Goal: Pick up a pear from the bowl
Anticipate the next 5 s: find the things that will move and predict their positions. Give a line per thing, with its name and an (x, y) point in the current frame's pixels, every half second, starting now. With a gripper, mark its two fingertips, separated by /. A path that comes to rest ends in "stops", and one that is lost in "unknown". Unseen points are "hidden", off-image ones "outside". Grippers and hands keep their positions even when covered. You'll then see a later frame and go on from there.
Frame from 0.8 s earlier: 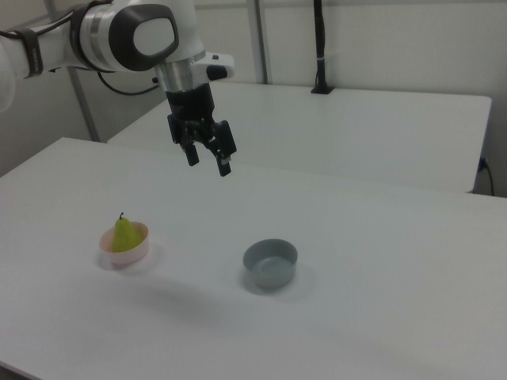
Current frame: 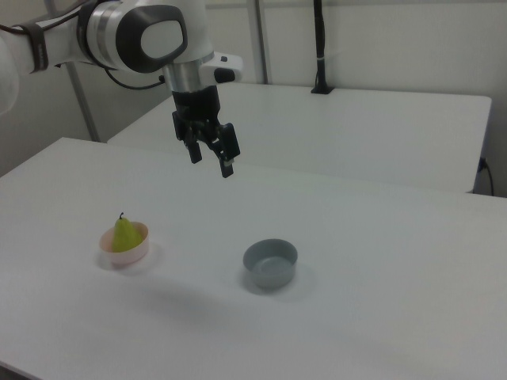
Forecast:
green pear: (126, 237) (126, 237) (126, 237) (126, 237) (126, 237) (126, 237) (126, 237) (126, 237) (124, 226) (122, 214) (150, 210)
gripper: (228, 176)/(199, 163) (229, 174)/(198, 164) (222, 171)/(190, 162) (169, 157)/(135, 154) (133, 170)/(98, 170) (138, 206)/(103, 208) (146, 226)/(111, 231) (139, 237)/(107, 243) (137, 238)/(113, 243) (135, 223)/(110, 228) (139, 196)/(113, 201)

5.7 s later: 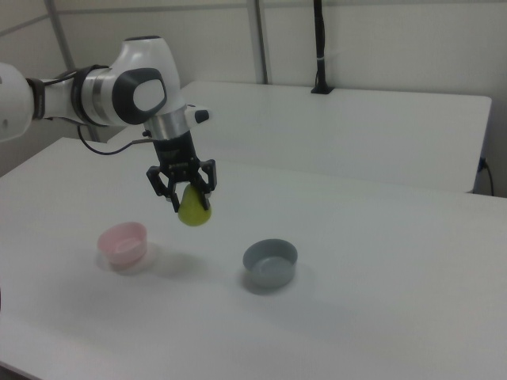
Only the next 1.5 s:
green pear: (193, 205) (194, 217) (195, 229) (196, 241)
gripper: (207, 208)/(180, 211) (213, 226)/(188, 228) (209, 238)/(185, 241) (215, 233)/(181, 237)

